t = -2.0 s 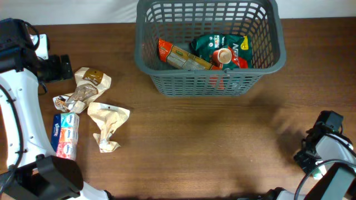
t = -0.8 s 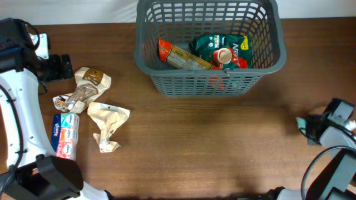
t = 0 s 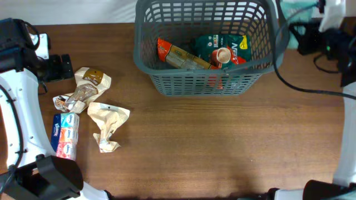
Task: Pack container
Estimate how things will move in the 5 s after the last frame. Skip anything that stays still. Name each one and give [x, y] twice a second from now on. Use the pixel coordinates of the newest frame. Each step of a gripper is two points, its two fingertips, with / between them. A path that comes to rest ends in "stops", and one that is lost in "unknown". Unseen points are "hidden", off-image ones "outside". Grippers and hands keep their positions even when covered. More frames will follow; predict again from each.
light teal packet: [298, 21] [313, 20] [328, 19] [306, 29] [260, 45] [232, 54] stops
brown and cream snack bag: [83, 90] [83, 90] [83, 90] [83, 90] [83, 90] [83, 90] [83, 90] [84, 90] [74, 67] [66, 50] hidden
robot's left gripper: [37, 76]/[70, 70] [37, 76]/[70, 70] [37, 76]/[70, 70] [37, 76]/[70, 70] [39, 77]/[71, 71] [42, 78]/[73, 72] [55, 87]/[83, 85] [67, 87]/[89, 93] [84, 92]/[85, 93] outside outside
robot's right gripper: [292, 22]/[293, 21] [285, 16]/[286, 15] [327, 20]/[328, 20] outside [233, 36]/[234, 36] [221, 42]/[245, 33] [283, 6]/outside [286, 18]/[336, 4] [290, 19]/[341, 6] [289, 19]/[340, 7] [310, 42]/outside

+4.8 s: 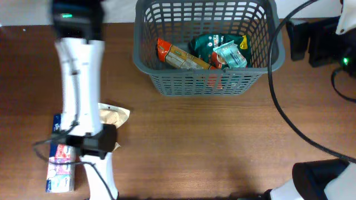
brown and cream snack bag: hidden [209, 18] [201, 39] [197, 47] stops
robot's left gripper: outside [209, 15]/[210, 17] [202, 43]/[204, 46] [180, 12]/[195, 34] [14, 20]/[56, 23] [38, 100]/[66, 93] [35, 125]/[71, 124] [49, 149]/[81, 150] [45, 148]/[75, 149] [46, 147]/[72, 141] [56, 150]/[81, 144]
robot's right gripper: [289, 22]/[339, 9] outside outside outside outside outside outside outside outside outside outside

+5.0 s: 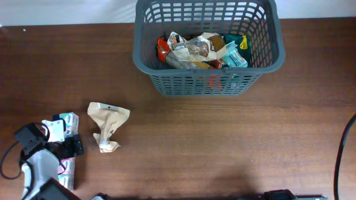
Kleenex tissue multipack: [63, 151] [60, 146] [58, 142] hidden hidden [192, 42] [193, 49] [194, 55] stops
robot's left gripper: [56, 150]/[81, 144] [67, 146]/[72, 145] [37, 95]/[43, 94] outside [190, 0]/[195, 6] [195, 40]/[198, 44] outside [55, 33]/[88, 34] [77, 106]/[101, 105] [73, 137]/[106, 137] [88, 134]/[114, 134]

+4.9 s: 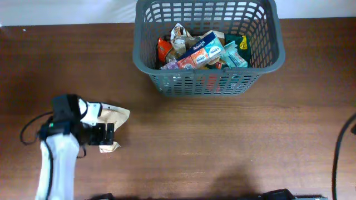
crumpled beige paper pouch: [108, 126] [103, 114] [98, 102] [113, 69] [165, 41] [208, 20] [208, 32] [199, 36] [195, 38] stops
robot's left gripper: [85, 134]/[112, 135] [104, 135]/[115, 134] [103, 130]/[103, 130] [76, 25]/[76, 25] outside [207, 32]/[207, 32] [198, 20]/[213, 38] outside [29, 9]/[67, 3] [15, 13]/[53, 5] [15, 14]/[54, 6]
robot's right gripper: outside outside outside outside outside outside outside outside outside outside [297, 117]/[334, 128]

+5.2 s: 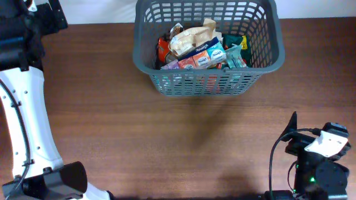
robot's left gripper: [15, 14]/[54, 6] [16, 14]/[54, 6] [16, 14]/[54, 7] [16, 14]/[54, 7] [16, 14]/[54, 7] [16, 14]/[54, 7] [4, 17]/[47, 8] [34, 95]/[81, 91] [76, 107]/[112, 110] [86, 116]/[119, 118] [93, 124]/[123, 123]
robot's right gripper: [296, 113]/[333, 124] [291, 115]/[328, 124] [275, 113]/[309, 114] [257, 119]/[286, 119] stops

